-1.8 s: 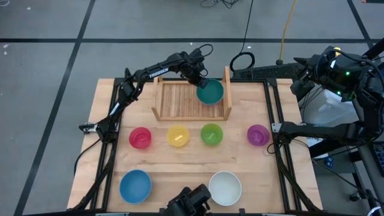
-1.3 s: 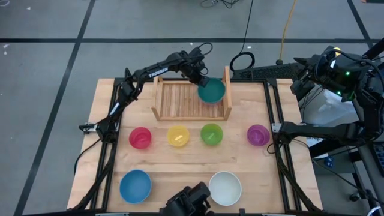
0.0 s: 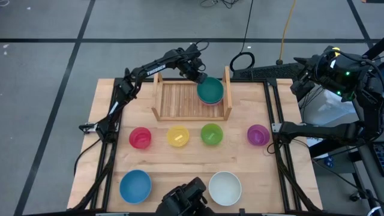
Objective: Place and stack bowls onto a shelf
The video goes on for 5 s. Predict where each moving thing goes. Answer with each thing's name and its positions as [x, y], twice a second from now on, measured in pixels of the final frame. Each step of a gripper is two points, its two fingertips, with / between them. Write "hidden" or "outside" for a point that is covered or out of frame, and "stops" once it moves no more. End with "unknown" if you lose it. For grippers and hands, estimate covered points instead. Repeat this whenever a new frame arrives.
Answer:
robot's left gripper: [200, 82]/[202, 83] [201, 82]/[203, 83] [198, 84]/[200, 85] [203, 75]/[205, 76] [202, 83]/[204, 85] [202, 84]/[202, 84] [199, 91]/[199, 91] [199, 93]/[199, 93] [195, 78]/[195, 78] [167, 73]/[167, 73] [155, 79]/[155, 79]
robot's right gripper: [288, 63]/[292, 58] [288, 63]/[292, 58] [288, 63]/[292, 58] [288, 63]/[292, 58] [288, 63]/[292, 58] [288, 63]/[292, 58] [288, 63]/[292, 58] [288, 63]/[292, 58] [287, 64]/[291, 59] [281, 75]/[284, 69] [265, 99]/[265, 94]

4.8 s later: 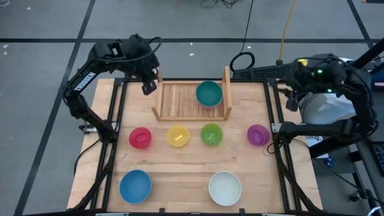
white bowl: [225, 188] [225, 188] [225, 188] [225, 188] [225, 188] [225, 188] [225, 188] [225, 188] [226, 188] [224, 184] [221, 173]
robot's left gripper: [158, 78]/[158, 78] [149, 76]/[149, 77] [135, 74]/[135, 75] [128, 76]/[128, 77] [125, 78]/[125, 79] stops
robot's right gripper: [271, 89]/[272, 83] [258, 113]/[257, 109] [248, 140]/[247, 135] [234, 161]/[234, 158] [226, 165]/[226, 161] [226, 171]/[226, 167] [227, 172]/[227, 169] [226, 174]/[226, 170] [224, 173]/[224, 170] [222, 172]/[222, 171] [218, 164]/[218, 164]

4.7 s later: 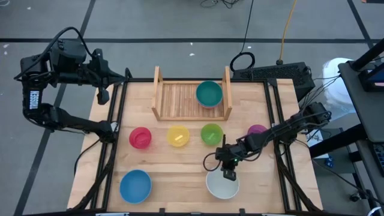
white bowl: [223, 182] [220, 167] [214, 128] [209, 95] [210, 91] [210, 89] [210, 90] [210, 92] stops
robot's right gripper: [220, 170]/[220, 170] [217, 151]/[217, 151] [213, 103]/[213, 103] [210, 81]/[210, 81] [211, 75]/[211, 75] [211, 80]/[211, 80] [210, 79]/[210, 79] [211, 81]/[211, 80] [211, 81]/[211, 78] [213, 69]/[214, 64] [232, 59]/[234, 53]

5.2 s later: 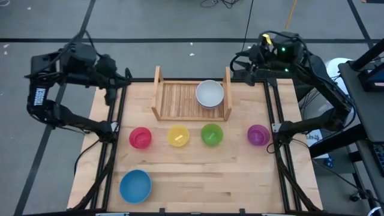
blue bowl: [136, 187] [136, 187] [136, 187] [136, 187] [136, 187] [136, 187] [136, 187] [140, 180] [150, 164] [172, 122] [191, 98]
robot's left gripper: [132, 82]/[132, 84] [144, 97]/[144, 101] [134, 131]/[134, 134] [135, 153]/[135, 157] [137, 168]/[137, 172] [136, 169]/[136, 173] [136, 169]/[136, 173] [138, 174]/[138, 174] [146, 151]/[146, 152] [167, 109]/[167, 110] [187, 82]/[187, 82]
robot's right gripper: [235, 60]/[237, 54] [238, 61]/[240, 55] [244, 60]/[247, 54] [250, 62]/[253, 56] [250, 62]/[253, 56] [250, 62]/[253, 56] [250, 62]/[253, 56] [250, 62]/[253, 56] [250, 62]/[253, 56] [253, 63]/[256, 57] [255, 65]/[258, 59]

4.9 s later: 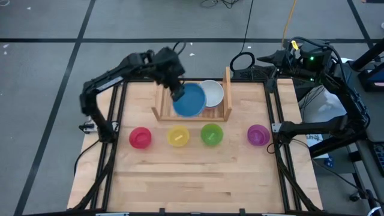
blue bowl: [189, 100] [198, 93] [206, 86] [208, 89] [208, 92] stops
robot's left gripper: [184, 87]/[184, 87] [196, 77]/[197, 77] [203, 74]/[203, 75] [202, 78]/[202, 78] [201, 82]/[202, 82] [202, 81]/[203, 83] [202, 76]/[203, 79] [175, 83]/[175, 86] [154, 106]/[154, 109] [140, 124]/[140, 127] [143, 128]/[143, 131]
robot's right gripper: [255, 65]/[258, 59] [256, 66]/[258, 60] [256, 66]/[258, 60] [256, 67]/[258, 61] [256, 67]/[258, 62] [256, 67]/[258, 62] [256, 67]/[258, 62] [257, 73]/[259, 67] stops

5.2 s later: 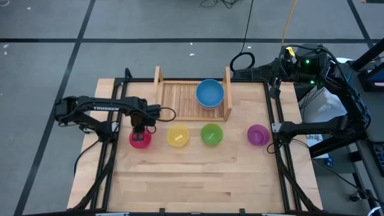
robot's left gripper: [140, 128]/[140, 131] [141, 127]/[141, 130] [141, 126]/[142, 128] [141, 125]/[142, 128] [142, 139]/[143, 141] [145, 147]/[146, 150] [145, 146]/[146, 149] [146, 146]/[147, 149] [145, 146]/[145, 146] [141, 139]/[141, 139] [149, 112]/[149, 112]

